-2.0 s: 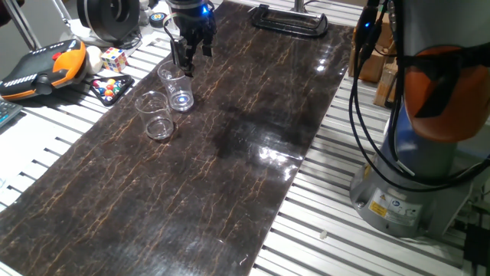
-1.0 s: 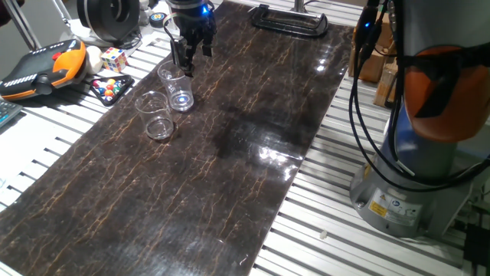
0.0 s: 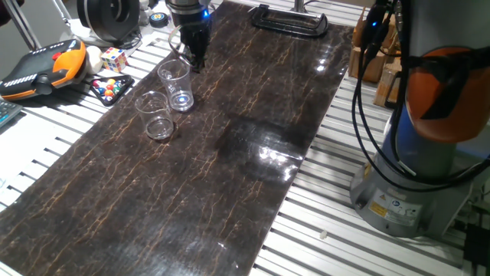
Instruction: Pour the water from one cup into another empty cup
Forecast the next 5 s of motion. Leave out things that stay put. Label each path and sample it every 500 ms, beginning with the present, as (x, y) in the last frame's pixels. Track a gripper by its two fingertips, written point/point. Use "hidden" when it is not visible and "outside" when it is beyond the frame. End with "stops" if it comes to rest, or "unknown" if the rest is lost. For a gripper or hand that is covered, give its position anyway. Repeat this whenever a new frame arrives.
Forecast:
gripper: (197, 71)/(201, 66) (196, 70)/(196, 70) (190, 75)/(190, 75) (186, 78)/(186, 78) (186, 77)/(186, 77) (186, 78)/(186, 78) (186, 78)/(186, 78) (185, 77)/(185, 77) (174, 74)/(174, 74) (165, 74)/(165, 74) (160, 75)/(160, 75)

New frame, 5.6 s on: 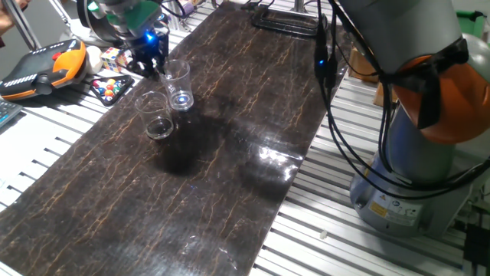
gripper: (158, 77)/(160, 75) (153, 82)/(165, 69) (154, 85)/(166, 71) (156, 85)/(168, 72) (160, 87)/(170, 75) (160, 88)/(169, 78) (160, 86)/(168, 77) (160, 84)/(167, 76) (161, 83)/(167, 76) (164, 80)/(165, 80) (164, 78)/(165, 77)

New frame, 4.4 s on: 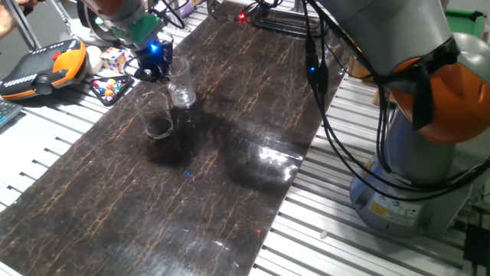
clear glass mug with handle: (178, 82) (178, 81) (176, 78) (175, 75) (174, 75) (174, 74) (174, 74) (175, 70) (176, 68) stops
gripper: (164, 81)/(165, 79) (164, 79)/(165, 78) (162, 75)/(163, 74) (161, 72)/(162, 72) (161, 72)/(162, 71) (161, 72)/(162, 71) (161, 72)/(162, 71) (162, 66)/(163, 65) (165, 58)/(166, 57) stops

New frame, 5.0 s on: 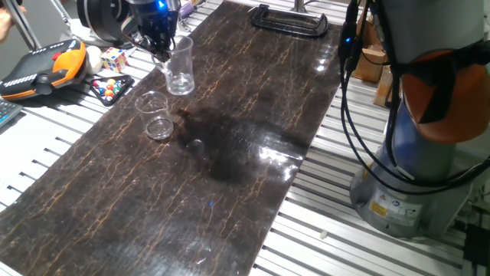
clear glass mug with handle: (177, 65) (176, 68) (176, 70) (175, 73) (176, 73) (176, 74) (174, 74) (161, 80) (151, 93) (145, 105) (142, 112)
gripper: (164, 58)/(165, 58) (164, 60)/(164, 60) (164, 63)/(164, 62) (163, 64)/(164, 63) (163, 63)/(164, 63) (163, 63)/(164, 63) (162, 63)/(163, 63) (147, 67)/(147, 66) (135, 79)/(136, 79) (128, 96)/(129, 95) (126, 102)/(127, 101)

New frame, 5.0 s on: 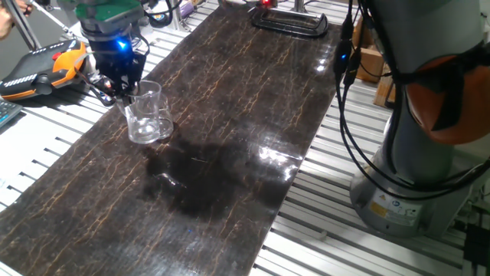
clear glass mug with handle: (142, 112) (142, 116) (143, 115) (142, 116) (135, 120) stops
gripper: (126, 102)/(127, 101) (126, 107)/(127, 106) (127, 106)/(128, 106) (126, 107)/(127, 106) (117, 111)/(118, 111) (119, 113)/(120, 112) (116, 110)/(117, 110) stops

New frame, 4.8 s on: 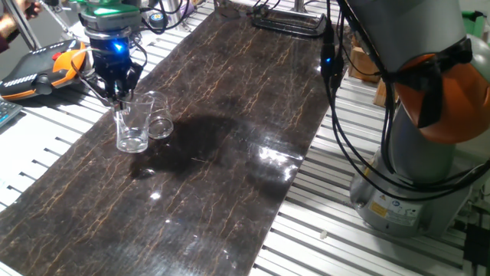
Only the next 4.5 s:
clear glass mug with handle: (132, 123) (132, 121) (129, 121) (124, 122) (122, 120) (120, 118) stops
gripper: (118, 107)/(119, 107) (118, 107)/(119, 107) (116, 106)/(117, 106) (110, 106)/(111, 105) (109, 102)/(110, 102) (109, 97)/(110, 97) (108, 96)/(109, 96) (108, 92)/(109, 92) stops

